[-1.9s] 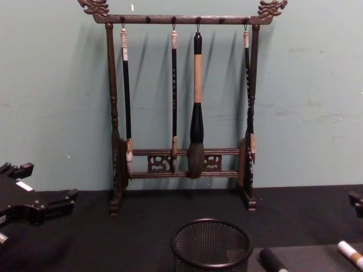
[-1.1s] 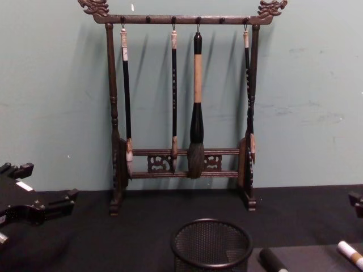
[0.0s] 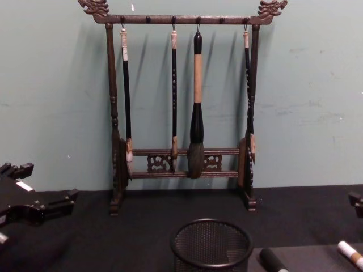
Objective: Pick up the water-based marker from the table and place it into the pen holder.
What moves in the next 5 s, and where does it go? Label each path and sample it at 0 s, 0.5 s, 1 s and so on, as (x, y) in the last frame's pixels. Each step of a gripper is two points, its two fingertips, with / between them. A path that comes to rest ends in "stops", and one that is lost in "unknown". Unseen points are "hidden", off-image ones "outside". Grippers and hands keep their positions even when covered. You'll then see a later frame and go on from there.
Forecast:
robot's right gripper: (354, 197)/outside (354, 197)/outside (354, 197)/outside (354, 197)/outside (353, 206)/outside (353, 221)/outside (350, 240)/outside (353, 252)/outside (346, 258)/outside (344, 267)/outside (343, 269)/outside

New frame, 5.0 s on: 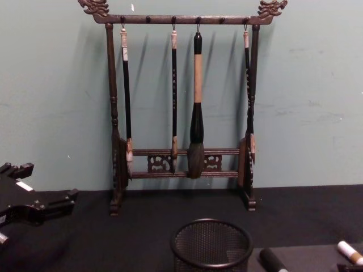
white marker with gold band: (362, 271) (362, 271) (362, 271) (362, 271) (362, 271) (362, 271) (362, 271) (362, 261) (355, 207) (335, 163) (292, 156)
robot's right gripper: (343, 269)/outside (341, 263)/outside (340, 264)/outside (340, 267)/outside (340, 270)/outside (343, 268)/outside (353, 265)/outside (354, 258)/(361, 255) (339, 202)/(347, 198) (316, 141)/(323, 138) (275, 136)/(282, 134)

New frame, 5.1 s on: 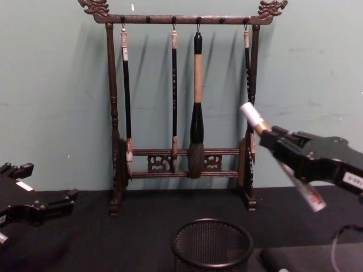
white marker with gold band: (282, 156) (248, 166) (213, 176) (201, 190) (197, 196) (195, 215) (192, 240) stops
robot's right gripper: (265, 137)/(272, 135) (228, 144)/(234, 141) (196, 156)/(203, 153) (183, 171)/(189, 168) (180, 178)/(187, 174) (180, 177)/(188, 173) (170, 181)/(194, 169) (165, 184)/(200, 167) (196, 168)/(231, 153) (246, 181)/(282, 167) (254, 223)/(291, 205)

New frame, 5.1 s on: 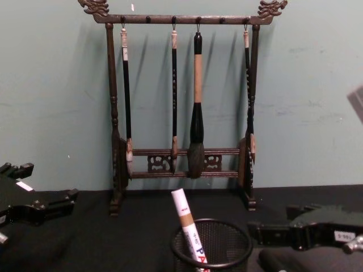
black and silver marker: (288, 271) (288, 271) (288, 271) (288, 271) (288, 271) (288, 271) (288, 271) (288, 271) (287, 271) (284, 271) (281, 263)
robot's right gripper: (253, 228)/(290, 210) (251, 249)/(289, 231) (247, 264)/(284, 245) (246, 266)/(283, 248) (250, 269)/(286, 251) outside/(286, 254) outside/(287, 254) outside/(286, 256) outside/(282, 258) (263, 269)/(275, 262) (261, 261)/(270, 256)

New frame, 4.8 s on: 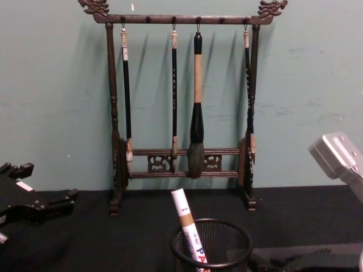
black and silver marker: (281, 271) (280, 241) (270, 189) (228, 185) (200, 184) (196, 189) (196, 189) (205, 236) (206, 246) stops
robot's right gripper: (265, 268)/(274, 263) (257, 223)/(266, 219) (242, 155)/(251, 152) (191, 144)/(200, 142) (173, 156)/(182, 154) (170, 159)/(180, 157) (170, 160)/(179, 158) (162, 161)/(184, 156) (155, 163)/(192, 155) (207, 137)/(243, 132) (287, 162)/(327, 150)

